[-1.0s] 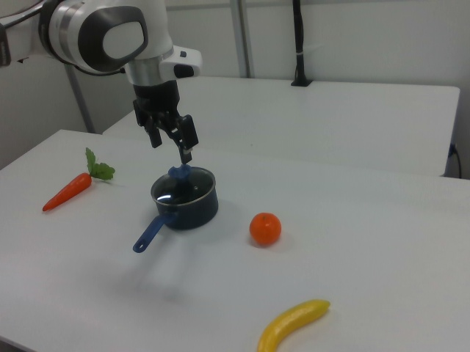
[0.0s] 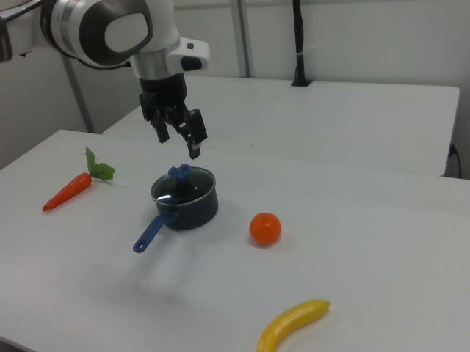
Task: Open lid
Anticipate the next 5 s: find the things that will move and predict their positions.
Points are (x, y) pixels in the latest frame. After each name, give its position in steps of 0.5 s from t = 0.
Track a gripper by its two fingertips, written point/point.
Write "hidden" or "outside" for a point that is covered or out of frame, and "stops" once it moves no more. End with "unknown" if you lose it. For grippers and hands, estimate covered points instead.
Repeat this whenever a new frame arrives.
glass lid with blue knob: (183, 184) (183, 184) (183, 184) (183, 184) (183, 184) (183, 184) (183, 184) (183, 185) (186, 190) (195, 211) (205, 232)
gripper: (195, 155)/(166, 141) (195, 153)/(166, 138) (180, 149)/(151, 134) (185, 157)/(167, 139) (187, 169)/(176, 149) (179, 186)/(172, 167) (179, 177)/(172, 159) (186, 185)/(179, 169) (186, 182)/(181, 171) (185, 176)/(179, 165) (207, 212)/(197, 199)

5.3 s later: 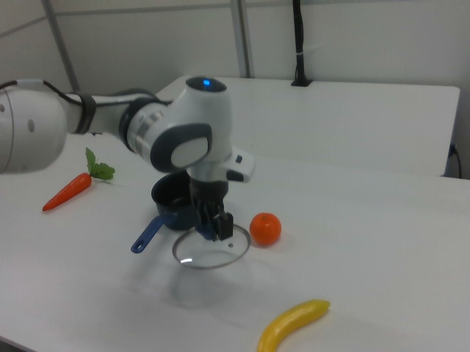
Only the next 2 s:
glass lid with blue knob: (211, 244) (220, 257) (229, 270) (234, 276) (234, 276)
gripper: (217, 241)/(206, 227) (236, 260)/(225, 245) (239, 271)/(227, 256) (239, 269)/(220, 248) (194, 200)/(166, 186)

